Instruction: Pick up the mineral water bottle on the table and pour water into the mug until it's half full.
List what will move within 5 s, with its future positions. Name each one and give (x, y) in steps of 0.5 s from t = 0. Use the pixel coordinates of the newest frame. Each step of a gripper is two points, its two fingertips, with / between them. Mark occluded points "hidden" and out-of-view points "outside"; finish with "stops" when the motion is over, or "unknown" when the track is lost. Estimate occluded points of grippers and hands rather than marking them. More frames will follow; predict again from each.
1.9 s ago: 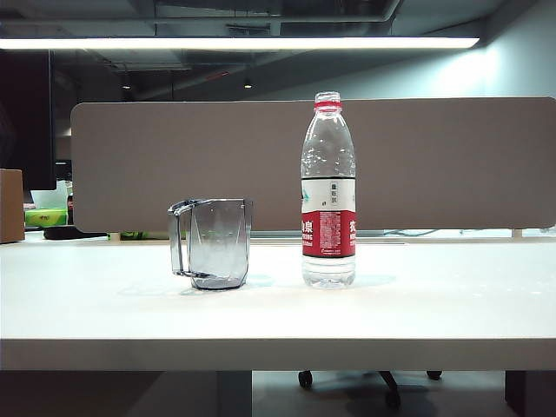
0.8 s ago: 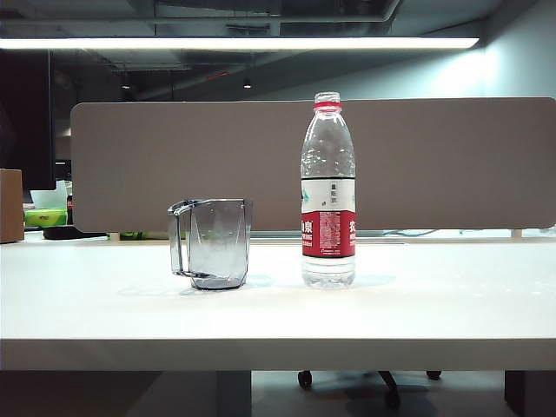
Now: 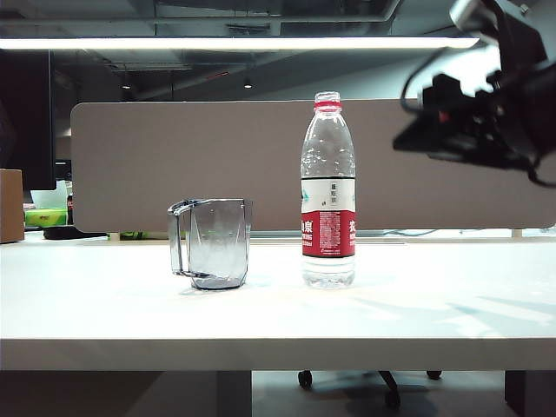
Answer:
clear water bottle with red and white label: (328, 192) (328, 192) (328, 192) (330, 192) (334, 172) (324, 154) (335, 172) (346, 176) (349, 172) (338, 163) (342, 151)
robot's right gripper: (394, 140)/(431, 148) (352, 200)/(409, 206) (303, 198)/(355, 204) (300, 208)/(333, 211) (317, 205)/(343, 198) (311, 176)/(330, 157) (336, 202)/(348, 178) (352, 206)/(358, 178) (357, 199)/(358, 169) (349, 189)/(349, 159) (357, 177)/(355, 147)

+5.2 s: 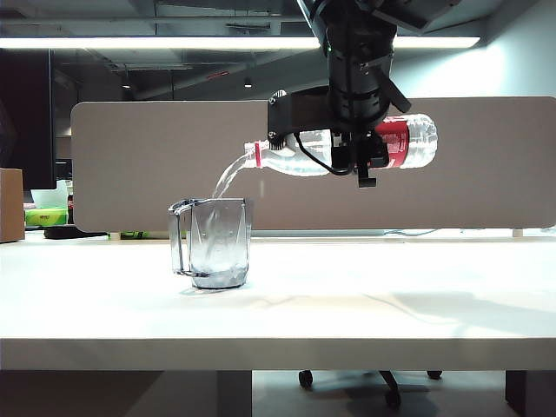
clear water bottle with red and white label: (344, 147) (346, 144) (346, 145) (327, 163) (309, 181) (307, 191) (301, 192) stops
robot's right gripper: (357, 170)/(354, 140) (363, 167)/(358, 137) (365, 165)/(358, 134) (330, 192)/(343, 166) (292, 193)/(320, 191) (271, 212)/(312, 216) (296, 220)/(351, 224) (406, 107)/(408, 108) (497, 52)/(500, 53) outside outside

